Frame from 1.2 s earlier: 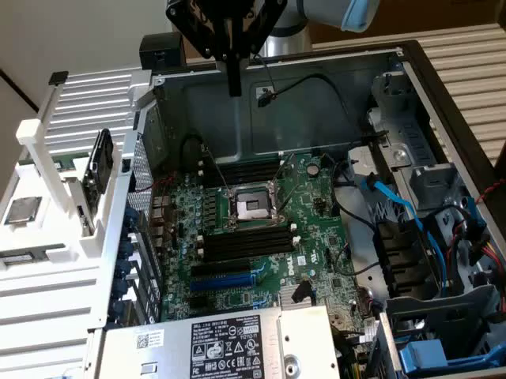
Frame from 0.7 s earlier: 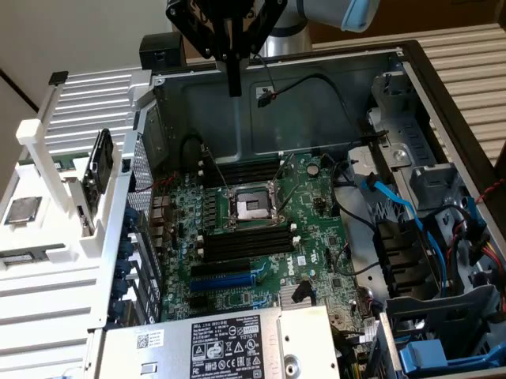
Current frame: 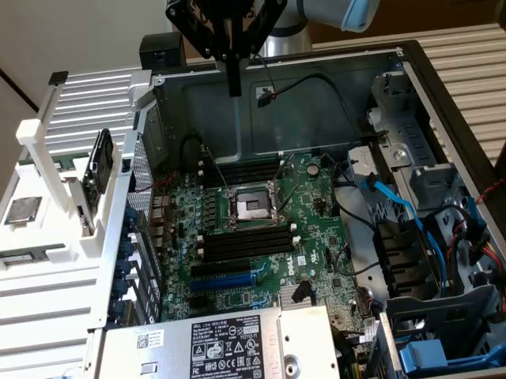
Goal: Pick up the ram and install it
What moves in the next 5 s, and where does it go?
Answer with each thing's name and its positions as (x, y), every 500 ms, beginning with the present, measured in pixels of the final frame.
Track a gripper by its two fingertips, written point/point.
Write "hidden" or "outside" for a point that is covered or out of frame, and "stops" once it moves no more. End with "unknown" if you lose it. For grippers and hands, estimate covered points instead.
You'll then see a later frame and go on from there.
black robot gripper: (232, 96)/(239, 96) (221, 98)/(228, 97) (204, 100)/(210, 99) (185, 102)/(192, 101) (167, 104)/(173, 103) (147, 106)/(153, 106) (126, 109)/(131, 108) (106, 111)/(111, 110) (86, 113)/(92, 113) (67, 116)/(73, 115) (44, 118)/(50, 118)

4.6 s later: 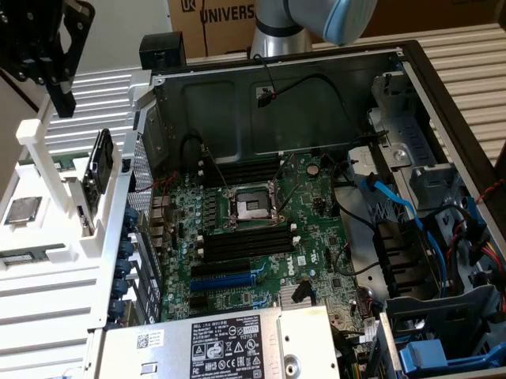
black robot gripper: (63, 116)/(70, 115) (39, 119)/(45, 118) (19, 120)/(25, 119) (2, 120)/(8, 119) outside outside outside outside outside outside outside

